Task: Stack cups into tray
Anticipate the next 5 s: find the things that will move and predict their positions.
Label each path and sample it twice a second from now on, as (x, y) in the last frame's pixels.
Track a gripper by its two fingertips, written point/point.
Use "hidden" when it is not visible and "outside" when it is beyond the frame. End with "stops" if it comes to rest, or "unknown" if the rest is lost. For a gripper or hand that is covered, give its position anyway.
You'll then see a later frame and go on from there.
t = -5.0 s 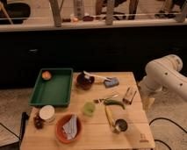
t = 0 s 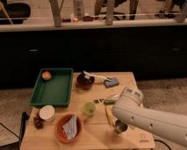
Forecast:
robot's right gripper: (133, 127)/(114, 111) (127, 122)/(115, 113) (129, 122)/(109, 109) (129, 121)/(108, 109) (129, 118)/(107, 108) (132, 124)/(111, 112) (133, 130)/(112, 117) (132, 132)/(112, 119) (127, 131)/(115, 124) (122, 126)/(120, 126) (120, 125)/(119, 124)

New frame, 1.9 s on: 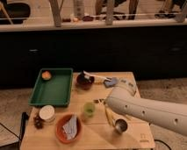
small metal cup: (121, 126) (121, 126) (121, 126) (121, 126) (120, 126) (120, 125) (120, 125) (115, 122) (109, 119) (103, 116) (97, 112)
robot's right gripper: (129, 118)/(107, 107) (131, 123)/(110, 111) (133, 129)/(112, 116) (132, 132)/(112, 119) (129, 132)/(114, 123) (122, 127)/(120, 126) (121, 125)/(120, 125) (114, 121)/(113, 121) (107, 116)/(106, 115) (102, 113)/(101, 112) (96, 111)/(94, 111)

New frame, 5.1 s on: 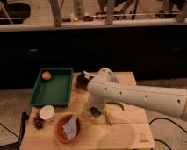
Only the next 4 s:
small metal cup: (96, 111) (93, 113) (92, 113) (92, 111) (91, 110) (91, 109) (89, 105) (86, 102) (85, 100)
green plastic cup: (89, 109) (89, 109) (89, 109) (88, 110) (87, 110) (86, 111) stops
robot's right gripper: (95, 111)/(94, 111) (94, 113)/(92, 111) (94, 113)/(88, 111) (85, 112)/(84, 111) (91, 110)/(89, 110) (91, 108)/(89, 108) (89, 105)/(87, 104) (86, 101)/(84, 101) (82, 100)/(80, 100)

